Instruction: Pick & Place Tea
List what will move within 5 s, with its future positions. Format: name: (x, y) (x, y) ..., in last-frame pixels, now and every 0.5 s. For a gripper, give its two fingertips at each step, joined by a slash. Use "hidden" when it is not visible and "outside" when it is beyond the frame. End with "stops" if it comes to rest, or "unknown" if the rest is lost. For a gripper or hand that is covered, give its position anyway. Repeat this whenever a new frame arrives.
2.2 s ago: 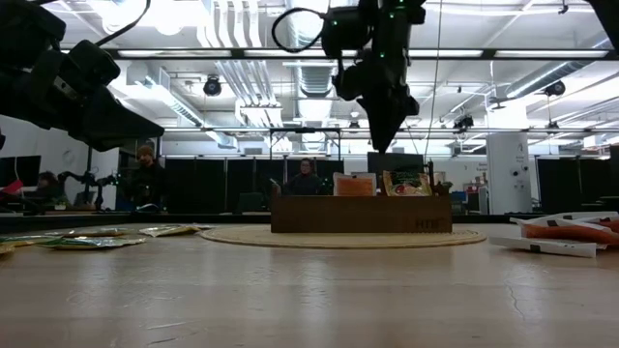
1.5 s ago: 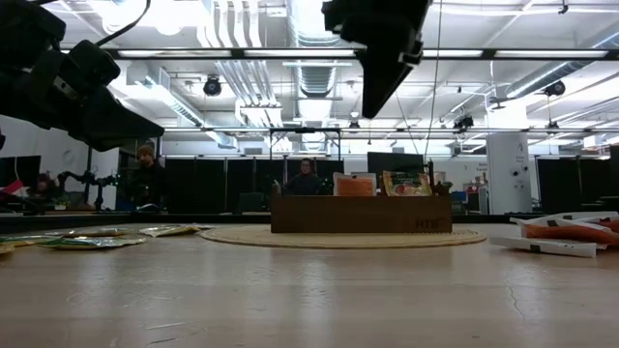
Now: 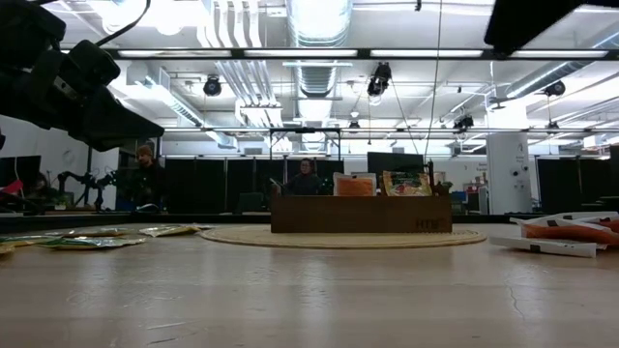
orange tea packet: (571, 229) (571, 229) (571, 229) (571, 229) (571, 229) (571, 233) (576, 225) (531, 190) (482, 155) (435, 138) (404, 129)
orange tea packet: (607, 226) (607, 226) (607, 226) (607, 226) (607, 226) (611, 230) (603, 240) stops
white tea packet: (545, 246) (545, 246) (545, 246) (545, 246) (545, 246) (544, 246) (523, 246) stops
robot's right gripper: (492, 50)/(499, 57) (569, 161)/(573, 160) (569, 186)/(573, 183) (540, 196)/(542, 192) (541, 211)/(549, 195) (555, 231)/(565, 215) (579, 233)/(579, 232) (514, 171)/(514, 171) (479, 143)/(479, 143) (425, 125)/(425, 125) (401, 118)/(401, 118)

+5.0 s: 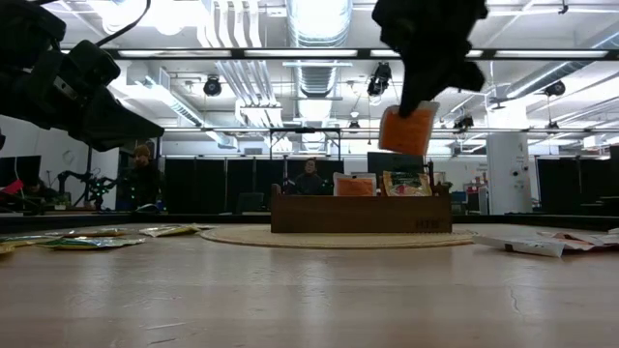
orange tea packet: (407, 129) (382, 133) (362, 146) (360, 162) (364, 177) (363, 181) (364, 187) (366, 194) stops
robot's right gripper: (404, 118)/(404, 118) (379, 120)/(379, 120) (365, 135)/(365, 135) (358, 153)/(359, 153) (361, 168)/(361, 168) (362, 172)/(362, 172) (352, 169)/(356, 174) (352, 150)/(359, 159) (352, 126)/(356, 136) (307, 112)/(311, 113) (326, 151)/(328, 149)

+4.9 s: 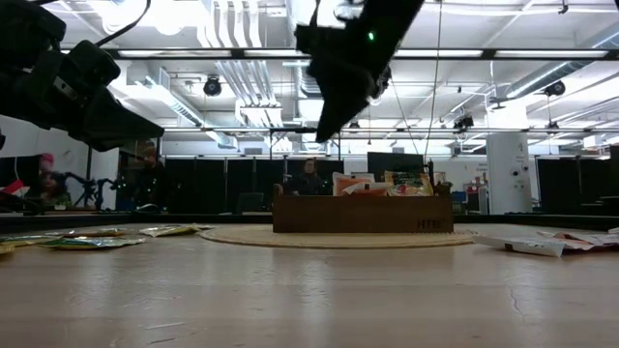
orange tea packet with white border: (353, 193) (353, 193) (353, 193) (353, 193) (353, 193) (353, 193) (353, 193) (353, 193) (353, 197) (353, 205) (353, 207)
robot's right gripper: (320, 142)/(323, 141) (346, 180)/(347, 179) (350, 180)/(352, 180) (369, 188)/(371, 186) (368, 174)/(370, 171) (366, 169)/(369, 165) (365, 148)/(369, 145) (353, 139)/(356, 137) (357, 189)/(359, 185) (354, 184)/(357, 182) (353, 156)/(355, 154)

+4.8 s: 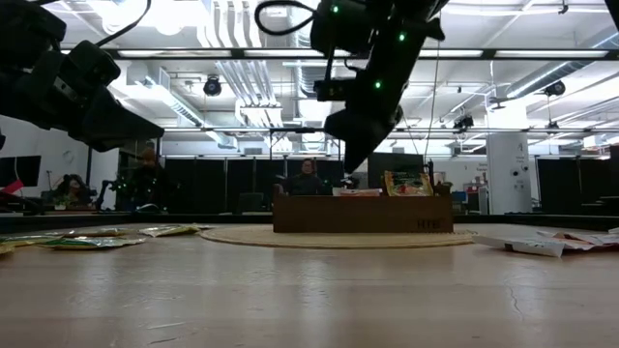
robot's right gripper: (348, 172)/(351, 169) (367, 135)/(369, 135) (374, 127)/(377, 128) (388, 122)/(394, 126) (347, 46)/(355, 56) outside outside (497, 39)/(512, 41) (588, 65)/(601, 63) outside outside

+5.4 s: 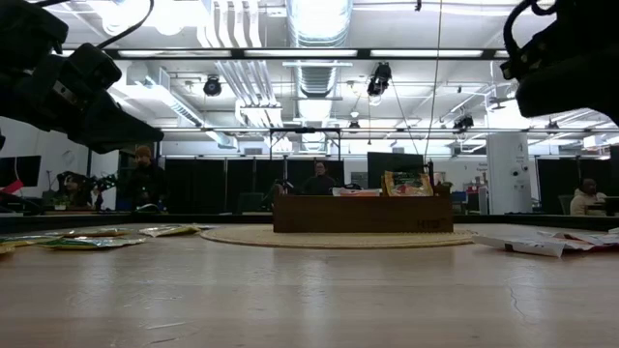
orange tea packet: (600, 239) (600, 239) (600, 239) (600, 239) (600, 239) (596, 237) (594, 236) (594, 236) (594, 236) (593, 237) (566, 207)
white tea packet: (519, 246) (519, 246) (519, 246) (519, 246) (519, 246) (519, 246) (519, 246) (519, 246) (519, 246) (502, 246) (491, 246)
robot's right gripper: outside outside outside outside outside outside (592, 120)/(592, 120) (591, 148)/(606, 143) outside outside outside

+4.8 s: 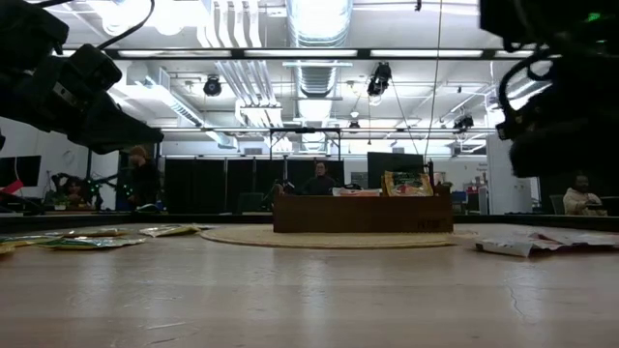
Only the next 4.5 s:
orange tea packet: (592, 238) (526, 161) (418, 132) (371, 127) (343, 127) (351, 134) (366, 158) (368, 171) (362, 167) (363, 177)
robot's right gripper: outside (500, 150)/(500, 150) (401, 121)/(401, 121) (347, 111)/(347, 111) (340, 112)/(340, 113) (358, 122)/(358, 122) (368, 137)/(368, 137) (371, 166)/(371, 166) (359, 148)/(359, 148) (362, 157)/(362, 157)

